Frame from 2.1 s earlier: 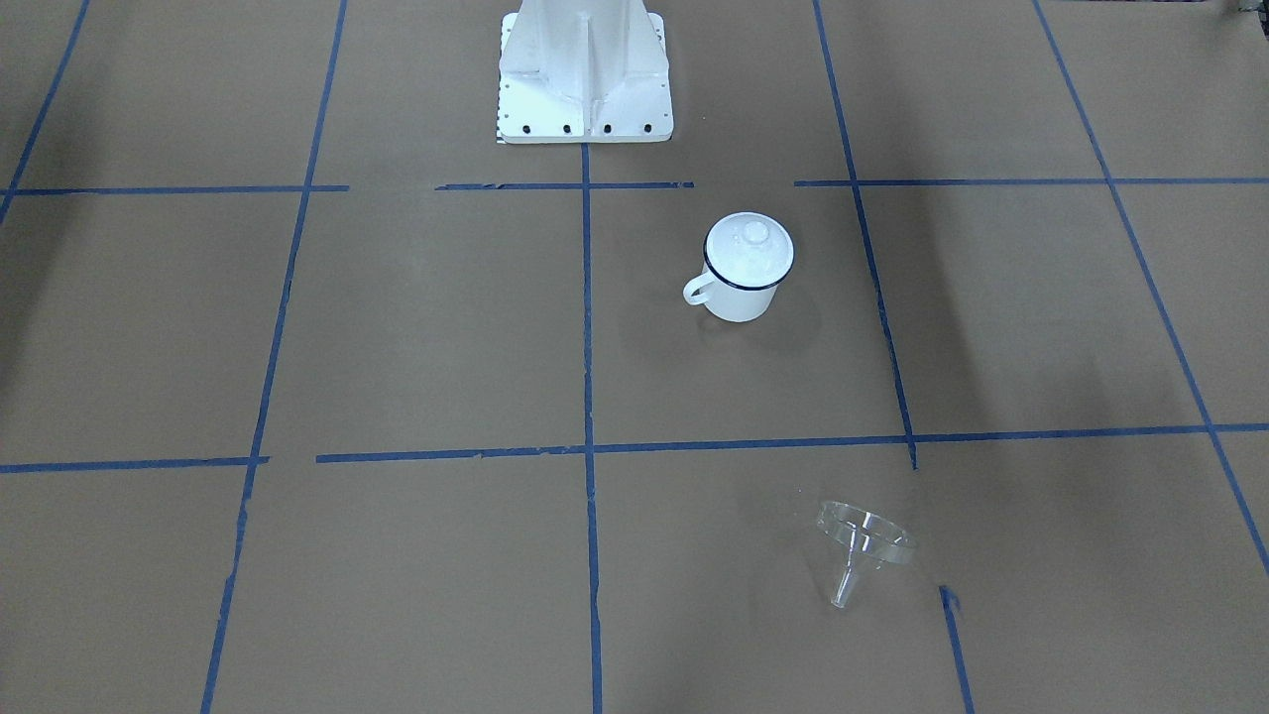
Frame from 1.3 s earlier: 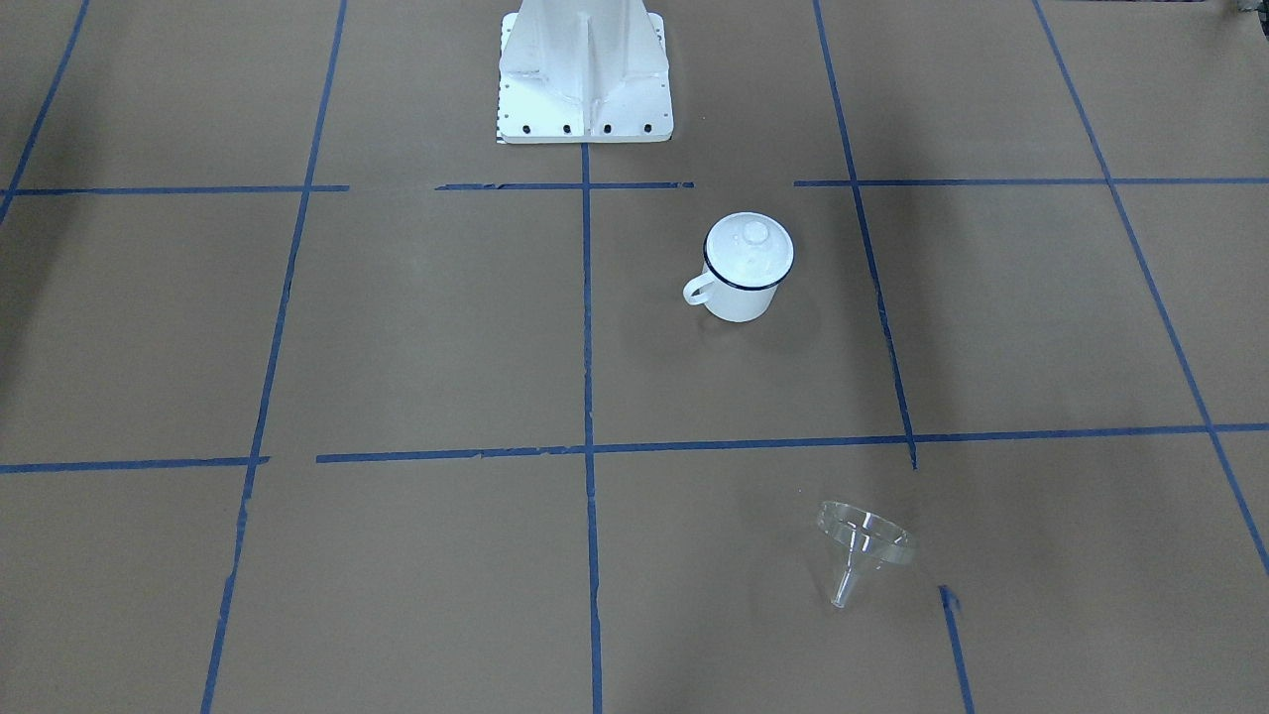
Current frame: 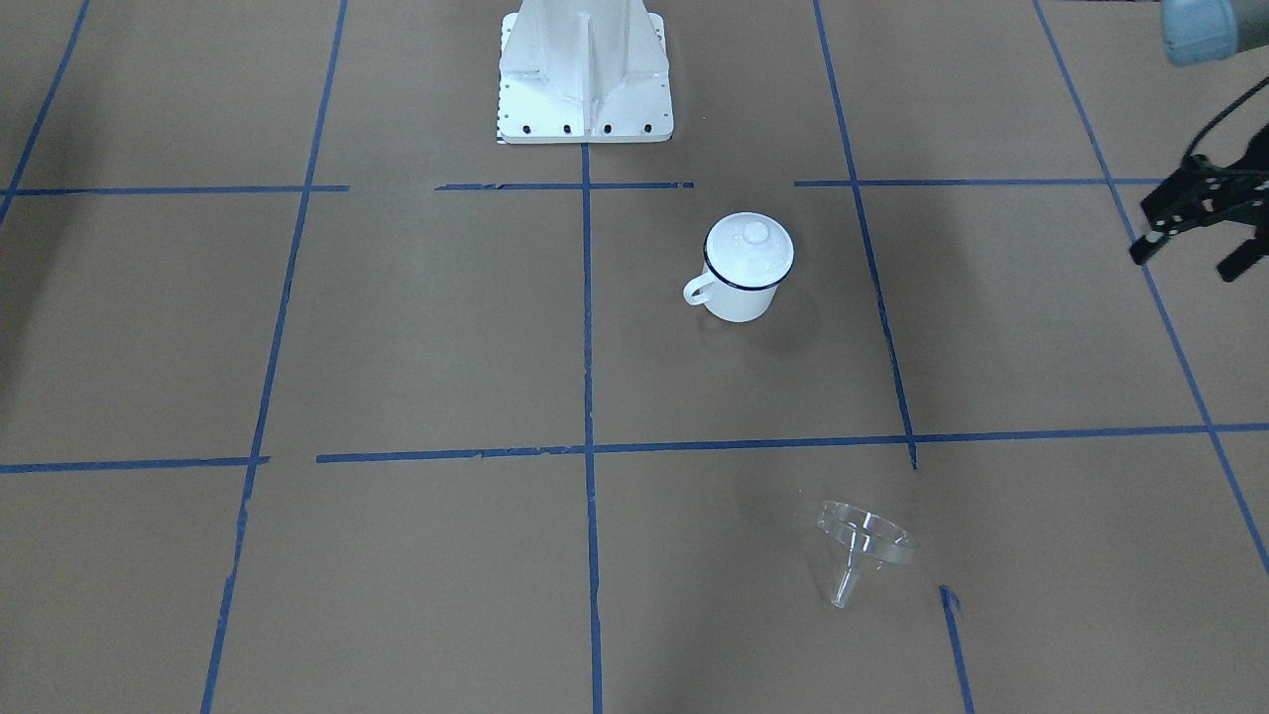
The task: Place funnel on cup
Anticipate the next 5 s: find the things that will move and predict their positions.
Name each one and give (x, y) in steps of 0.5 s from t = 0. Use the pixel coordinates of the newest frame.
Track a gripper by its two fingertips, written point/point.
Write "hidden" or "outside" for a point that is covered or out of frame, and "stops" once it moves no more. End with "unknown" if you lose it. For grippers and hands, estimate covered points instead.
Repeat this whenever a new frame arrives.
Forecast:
white round lid: (749, 246) (749, 246) (749, 246) (749, 246) (749, 245) (748, 244) (779, 249) (825, 257) (870, 265) (864, 268) (852, 271)
robot's left gripper: (1220, 275)/(1138, 259) (933, 253)/(865, 254) (816, 232)/(750, 244) (796, 230)/(730, 242) (783, 237)/(737, 245) (768, 236)/(740, 241) (786, 214)/(760, 217) (882, 213)/(855, 211) (896, 258)/(873, 256) (881, 259)/(858, 257) (871, 262)/(846, 260)

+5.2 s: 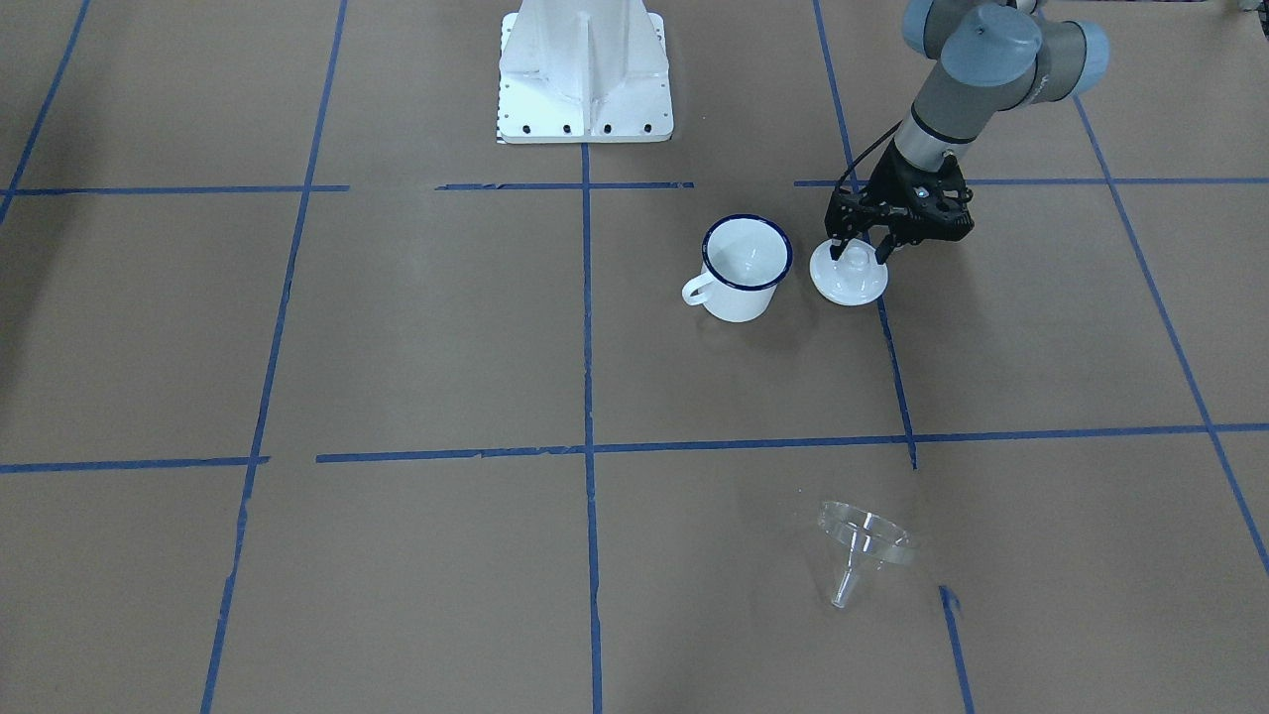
clear funnel: (863, 545) (863, 545) (863, 545) (863, 545) (863, 545) (863, 545) (863, 545) (842, 523) (815, 474) (776, 326) (763, 279)
robot's left gripper: (874, 263)/(838, 260) (903, 259)/(843, 255) (872, 349)/(839, 367) (852, 472)/(838, 501) (870, 517)/(862, 549) (880, 550)/(878, 569) (880, 558)/(879, 571) (868, 558)/(868, 559) (814, 479)/(814, 479) (761, 319)/(760, 320) (738, 250)/(736, 251)

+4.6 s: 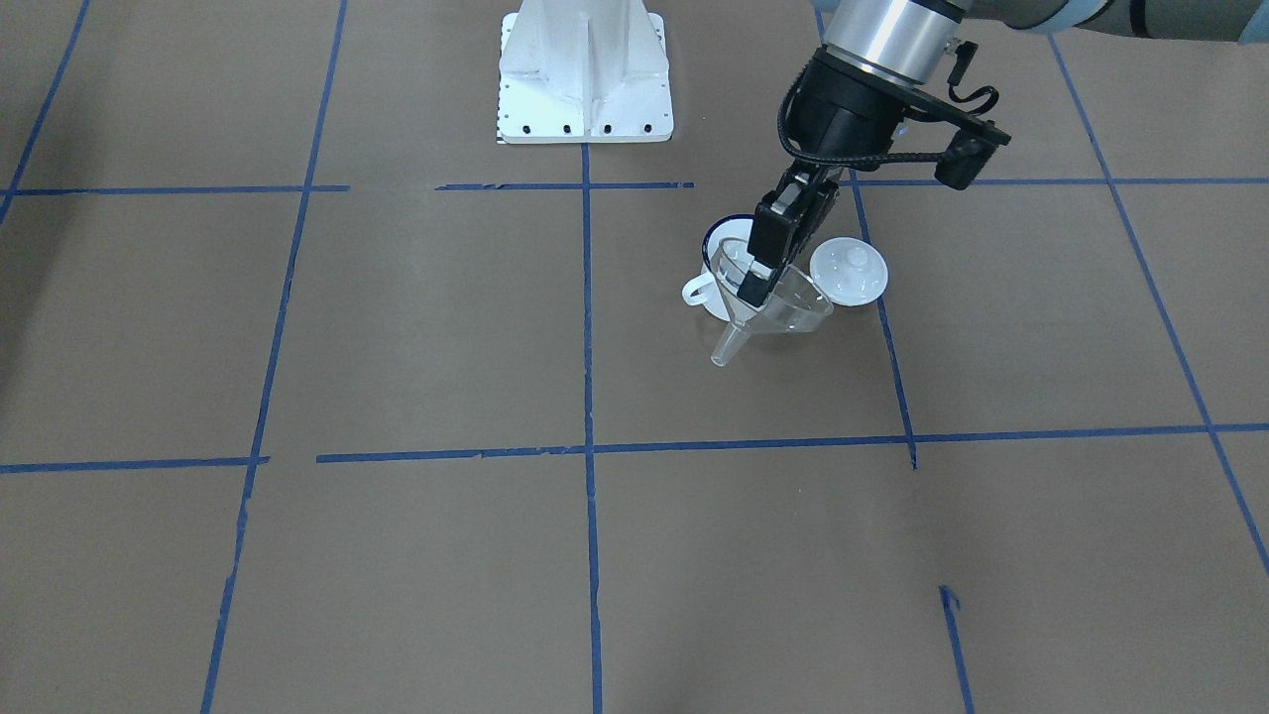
clear funnel: (767, 296) (762, 275) (757, 254) (753, 238) stops
robot's left gripper: (752, 299)/(751, 300) (739, 242)/(737, 243) (726, 238)/(723, 240) (714, 246)/(712, 247) (710, 255)/(708, 256) (718, 265)/(715, 266) (733, 252)/(699, 269) (882, 259)/(804, 266) (1213, 288)/(1123, 275) outside outside

